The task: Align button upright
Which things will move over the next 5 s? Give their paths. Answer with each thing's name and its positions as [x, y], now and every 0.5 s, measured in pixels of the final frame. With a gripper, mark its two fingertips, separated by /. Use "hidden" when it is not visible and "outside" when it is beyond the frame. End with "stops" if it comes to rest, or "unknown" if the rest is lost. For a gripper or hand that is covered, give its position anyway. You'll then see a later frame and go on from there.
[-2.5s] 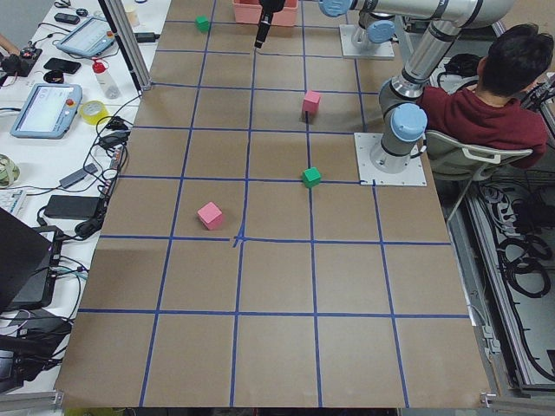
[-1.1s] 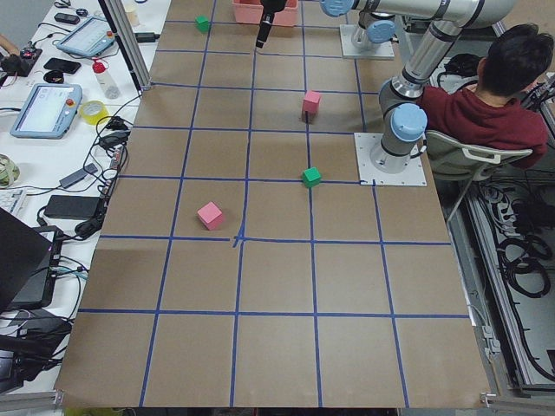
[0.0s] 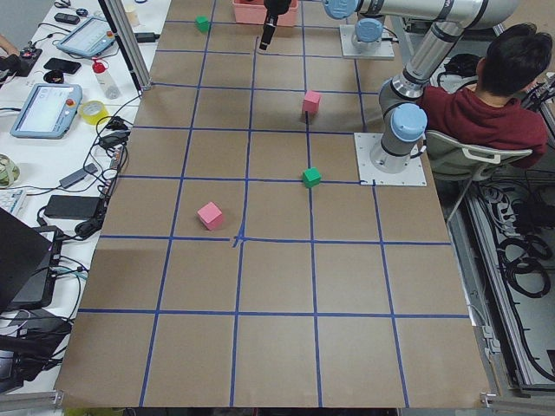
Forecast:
robot's right gripper: outside outside outside [264, 4]/outside [268, 11]/[271, 1] [270, 14]/[273, 4] [271, 15]/[273, 7] [270, 11]/[271, 7] outside outside [248, 5]/[248, 0]

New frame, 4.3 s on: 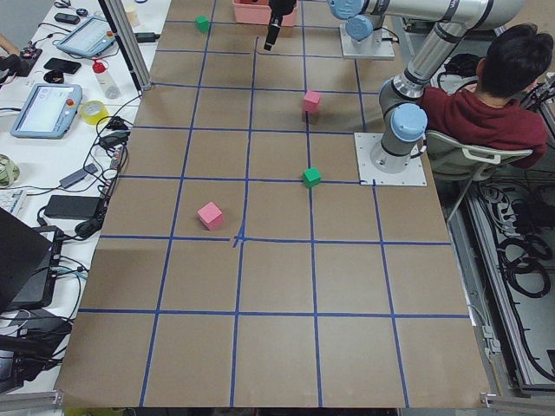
black push button with yellow cap: hidden hidden [238, 29] [236, 39] [232, 57] [229, 75] [229, 81] [232, 85] [234, 89] stops
robot's right gripper: outside outside [243, 20]/[243, 15] [237, 50]/[237, 44] [233, 69]/[233, 63] [231, 80]/[231, 74] [231, 86]/[232, 81] [235, 90]/[236, 85] [235, 90]/[236, 80] [241, 56]/[242, 43] [254, 14]/[254, 2]

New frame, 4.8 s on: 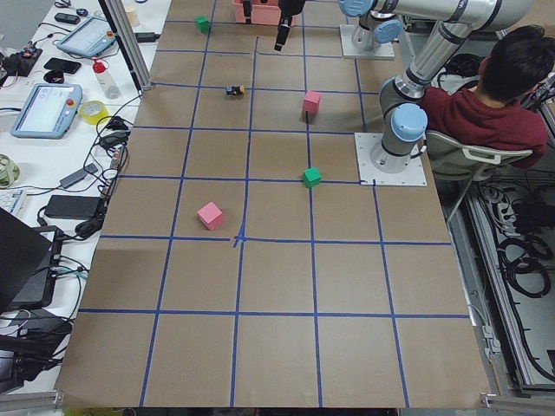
robot's left gripper: [277, 51]/[280, 32] [278, 51]/[281, 32] [278, 52]/[282, 33] [278, 51]/[282, 32] [279, 51]/[282, 32] [278, 56]/[282, 36] [267, 62]/[269, 43] [260, 73]/[262, 56] [247, 82]/[249, 66] [236, 89]/[239, 73] [234, 94]/[236, 79]
robot's right gripper: [249, 26]/[250, 14] [258, 4]/outside [257, 1]/outside [257, 1]/outside [258, 1]/outside outside outside outside outside outside outside

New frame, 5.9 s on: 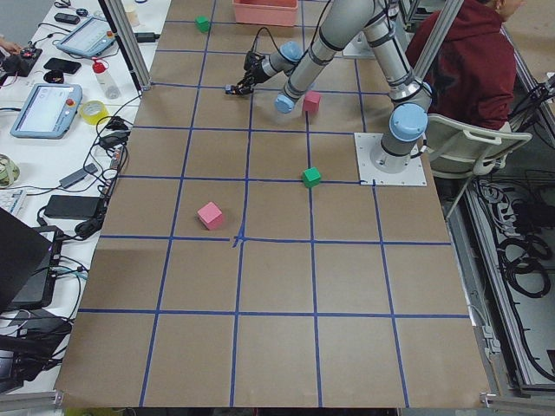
black push button with yellow cap: [234, 90] [241, 84] [248, 79] [255, 73] [253, 76] [250, 80] [247, 82] stops
robot's left gripper: [237, 93]/[238, 86] [235, 87]/[236, 80] [241, 77]/[243, 71] [256, 74]/[256, 68] [255, 78]/[255, 71] [252, 81]/[251, 74] [250, 84]/[249, 77] [248, 84]/[245, 69] [247, 68]/[246, 50] [265, 46]/[271, 27] [274, 40]/[279, 23]

